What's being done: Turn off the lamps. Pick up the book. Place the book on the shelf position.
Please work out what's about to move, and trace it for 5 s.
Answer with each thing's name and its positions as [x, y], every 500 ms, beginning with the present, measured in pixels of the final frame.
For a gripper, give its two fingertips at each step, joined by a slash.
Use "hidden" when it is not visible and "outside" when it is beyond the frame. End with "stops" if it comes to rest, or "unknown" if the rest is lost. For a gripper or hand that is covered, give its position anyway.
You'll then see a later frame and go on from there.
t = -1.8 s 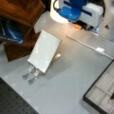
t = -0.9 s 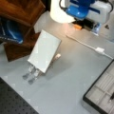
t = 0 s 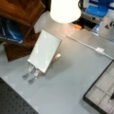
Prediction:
gripper: [95, 20]/[110, 25] [102, 22]/outside [103, 22]/outside [106, 25]/outside [111, 30]/[112, 30] [111, 31]/[112, 31] [110, 35]/[110, 35] [109, 39]/[109, 39] [108, 43]/[108, 43] [107, 47]/[107, 47] [105, 50]/[105, 50]

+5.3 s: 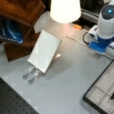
gripper: [103, 51]/[103, 51] [103, 52]/[103, 52] [103, 52]/[103, 52] [104, 50]/[104, 50] [105, 39]/[106, 39] [106, 35]/[106, 35] [106, 31]/[106, 31] [105, 30]/[110, 32] [101, 27]/outside [98, 27]/[112, 34] [89, 30]/[102, 37]

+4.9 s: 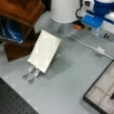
gripper: [91, 30]/[105, 37] [79, 32]/[92, 40] [68, 37]/[81, 46] [56, 39]/[70, 48] [47, 40]/[60, 49] [45, 43]/[58, 53] [48, 42]/[61, 53] [50, 42]/[63, 51] [52, 42]/[64, 50] [52, 41]/[63, 47] [50, 41]/[61, 46]

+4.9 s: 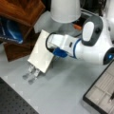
white book: [44, 51] [44, 51] [44, 51] [44, 51] [43, 50] [42, 49] [40, 46] [37, 41] [36, 34] [37, 27] [40, 20]
gripper: [51, 41]/[61, 46] [50, 41]/[60, 45] [52, 41]/[61, 45] [55, 42]/[58, 44] [56, 43]/[56, 43] [53, 42]/[54, 42] [48, 38]/[49, 38] [46, 33]/[47, 33] [45, 26]/[47, 26] [47, 19]/[48, 20] [52, 7]/[53, 7]

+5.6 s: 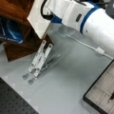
white book: [42, 12] [38, 8] [35, 4] [36, 3] [38, 3] [38, 1] [36, 0] [35, 4] stops
gripper: outside outside outside outside outside outside outside outside outside outside outside/[75, 4]

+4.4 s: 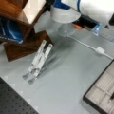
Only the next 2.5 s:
gripper: outside outside/[74, 2] [59, 2]/[77, 13] [58, 15]/[76, 25] [57, 26]/[74, 34] [59, 33]/[75, 41]

